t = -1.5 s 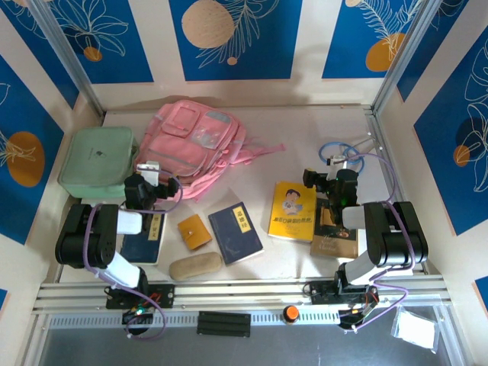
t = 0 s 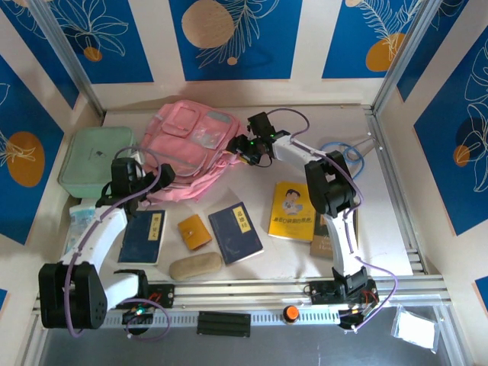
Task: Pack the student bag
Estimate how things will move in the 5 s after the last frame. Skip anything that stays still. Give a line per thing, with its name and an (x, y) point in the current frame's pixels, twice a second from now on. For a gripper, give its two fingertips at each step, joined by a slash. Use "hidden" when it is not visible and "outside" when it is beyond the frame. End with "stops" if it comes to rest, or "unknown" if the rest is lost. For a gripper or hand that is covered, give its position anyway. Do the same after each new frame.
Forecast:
pink backpack: (192, 149) (193, 149) (235, 146) (243, 145) (239, 145) (236, 144) stops
robot's left gripper: (148, 182)/(170, 171) (162, 197)/(179, 184) (187, 182)/(201, 171) (187, 176)/(203, 166) (218, 185)/(237, 184) (246, 184)/(258, 185) (246, 175)/(254, 176) (245, 174)/(252, 175) (247, 173)/(247, 173) (237, 179)/(237, 179) (217, 182)/(217, 182)
robot's right gripper: (230, 151)/(241, 158) (237, 151)/(237, 151) (275, 168)/(275, 168) (277, 168)/(281, 173) (271, 169)/(271, 169) (262, 163)/(262, 163) (260, 160)/(260, 160) (259, 159)/(260, 159) (260, 159)/(260, 159) (260, 162)/(260, 162) (260, 163)/(260, 163)

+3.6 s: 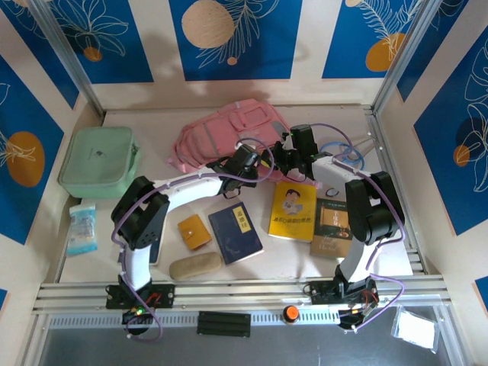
robot's left gripper: (246, 173)/(252, 174) (247, 173)/(247, 173) (229, 181)/(229, 181) (215, 181)/(220, 182) (217, 179)/(224, 180) (217, 184)/(217, 184) (203, 182)/(204, 182) (220, 185)/(221, 185) (227, 188)/(228, 188) (226, 189)/(226, 189) (202, 185)/(203, 185)
robot's right gripper: (260, 159)/(260, 159) (260, 159)/(260, 159) (260, 162)/(260, 163) (260, 163)/(261, 163) (261, 163)/(261, 164) (263, 164)/(263, 164) (263, 157)/(263, 157) (277, 150)/(285, 159) (251, 169)/(260, 182) (247, 176)/(251, 181) (253, 177)/(254, 177)

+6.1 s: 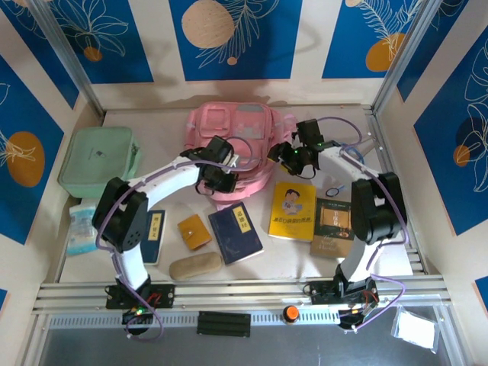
pink backpack: (235, 149) (235, 149) (235, 148) (236, 148) (237, 146) (241, 147) (244, 147) (246, 147) (247, 146) (246, 143) (235, 142)
robot's left gripper: (232, 189)/(232, 189) (242, 188)/(242, 188) (240, 188)/(240, 188) (212, 185)/(212, 185) (195, 180)/(195, 180) (204, 179)/(205, 179) (229, 181)/(229, 181) (228, 183)/(229, 183) (221, 184)/(222, 184) (202, 168)/(202, 168) (175, 161)/(190, 163)
robot's right gripper: (270, 159)/(280, 166) (258, 170)/(269, 181) (262, 178)/(265, 180) (267, 174)/(267, 175) (270, 167)/(270, 168) (275, 157)/(285, 164) (269, 176)/(285, 193) (270, 178)/(281, 193) (275, 186)/(277, 189) (271, 182)/(274, 184) (241, 179)/(244, 181)

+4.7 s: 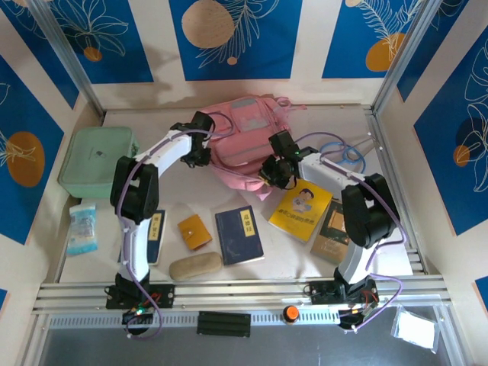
pink backpack: (245, 142) (228, 142) stops
yellow book: (300, 211) (300, 211) (300, 211) (298, 208) (291, 199) (291, 199) (291, 199) (292, 199) (294, 198) (295, 195) (293, 194)
robot's left gripper: (196, 162)/(198, 162) (163, 159)/(189, 158) (178, 159)/(204, 156) (219, 168)/(242, 167) (246, 178)/(267, 178) (268, 194)/(285, 193) (270, 199)/(282, 198) (269, 200)/(281, 198) (272, 199)/(283, 196) (281, 197)/(287, 194) (282, 194)/(284, 193)
robot's right gripper: (263, 178)/(265, 180) (220, 175)/(229, 181) (267, 165)/(283, 175) (302, 184)/(316, 197) (286, 172)/(297, 183) (302, 180)/(312, 188) (309, 193)/(316, 197) (308, 194)/(314, 198) stops

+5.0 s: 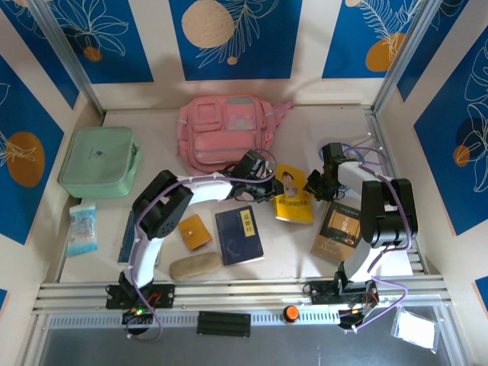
pink backpack: (226, 142) (226, 142) (226, 142) (226, 142) (226, 142) (226, 142) (230, 144) stops
yellow book: (293, 194) (262, 156) (255, 149) (248, 143) (241, 136) (275, 139) (297, 143) (309, 148) (314, 152) (315, 152) (319, 153)
robot's left gripper: (282, 194)/(284, 193) (254, 159)/(256, 158) (233, 133)/(234, 131) (232, 131)/(233, 128) (226, 141)/(229, 133) (209, 163)/(223, 156) (240, 176)/(255, 174) (262, 178)/(278, 179) (245, 159)/(256, 170) (243, 164)/(248, 170) (243, 155)/(243, 155)
robot's right gripper: (308, 193)/(311, 195) (295, 169)/(306, 184) (264, 146)/(269, 165) (248, 135)/(249, 148) (251, 142)/(251, 144) (283, 147)/(284, 148) (306, 154)/(307, 156) (313, 157)/(314, 159) (317, 160)/(318, 163) (318, 161)/(319, 163) (322, 162)/(323, 165)

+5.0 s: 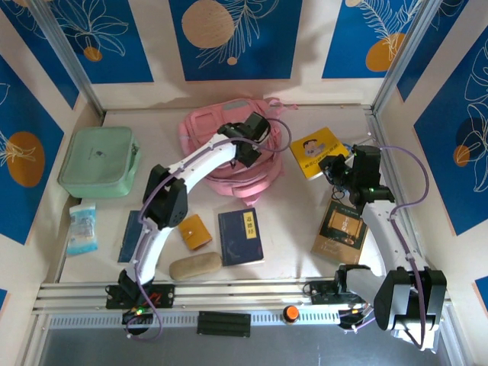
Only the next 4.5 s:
pink backpack: (233, 146) (236, 150) (237, 151) (242, 152) (240, 152) (227, 148) (220, 146) stops
yellow book: (319, 153) (303, 157) (268, 159) (245, 140) (237, 138) hidden hidden hidden hidden hidden
navy book with yellow label: (240, 237) (240, 237) (240, 237) (240, 237) (240, 237) (240, 237) (240, 237) (240, 237) (249, 232) (265, 223)
robot's left gripper: (243, 154)/(243, 154) (239, 130)/(239, 130) (241, 128)/(241, 128) (240, 122)/(241, 122) (236, 120)/(237, 120) (228, 123)/(228, 123) (208, 145)/(230, 147) (182, 145)/(209, 141) (177, 147)/(203, 143) (201, 163)/(224, 158)
robot's right gripper: (322, 162)/(323, 165) (309, 167)/(311, 168) (277, 168)/(278, 170) (254, 148)/(255, 150) (240, 139)/(244, 146) (254, 152)/(260, 165) (266, 187)/(286, 192) (249, 224)/(272, 216) (257, 226)/(278, 218) (278, 213)/(299, 211)

